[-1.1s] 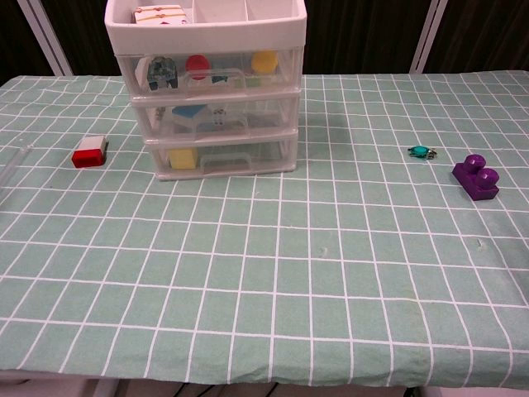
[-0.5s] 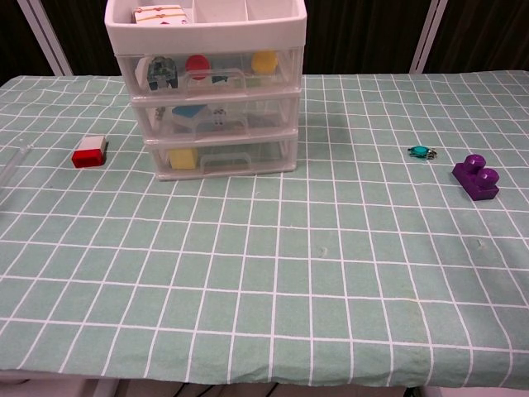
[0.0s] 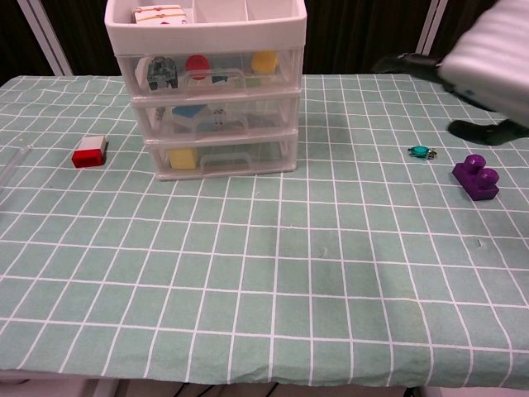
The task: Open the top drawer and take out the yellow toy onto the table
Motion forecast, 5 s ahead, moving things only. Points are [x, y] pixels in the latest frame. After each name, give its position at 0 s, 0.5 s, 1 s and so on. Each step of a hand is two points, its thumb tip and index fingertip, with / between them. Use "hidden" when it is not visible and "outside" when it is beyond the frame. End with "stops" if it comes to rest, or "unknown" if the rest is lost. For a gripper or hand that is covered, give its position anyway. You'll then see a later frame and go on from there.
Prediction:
yellow toy duck: [264, 61] [264, 61] hidden hidden hidden hidden hidden [290, 66] [301, 74] [326, 92] [326, 92]
clear plastic top drawer: [212, 66] [212, 66] [213, 66] [220, 64] [234, 67] [242, 76] [244, 79] [244, 79] [254, 87] [279, 108] [279, 108]
white plastic drawer cabinet: [212, 84] [212, 84] [213, 84] [220, 82] [231, 83] [235, 84] [235, 84] [235, 84] [236, 85] [241, 88] [241, 88]
silver and black robot hand: [450, 127]/[375, 68] [243, 89]/[263, 78] [226, 85]/[243, 74] [234, 82]/[248, 71] [247, 84]/[259, 75] [280, 104]/[258, 77] [325, 118]/[257, 62] [333, 103]/[289, 58] [348, 106]/[322, 83] [389, 122]/[362, 100] [360, 58]/[322, 31]

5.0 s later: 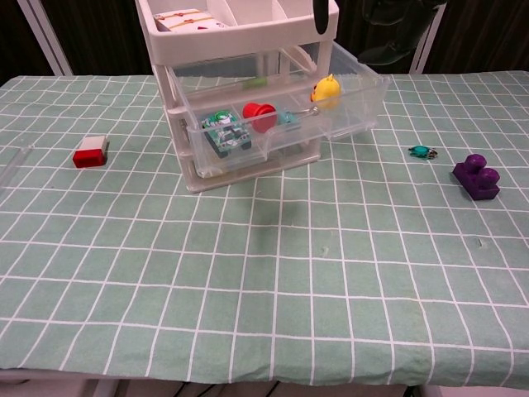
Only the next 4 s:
yellow toy duck: [326, 92] [326, 92] [324, 89] [308, 68] [298, 95] [288, 210] [265, 269] [257, 268] [257, 268]
silver and black robot hand: [360, 58]/[322, 31] [335, 85]/[303, 63] [332, 100]/[305, 80] [316, 85]/[294, 64] [309, 121]/[275, 88] [305, 222]/[257, 195] [300, 257]/[232, 223] [345, 192]/[272, 136] outside

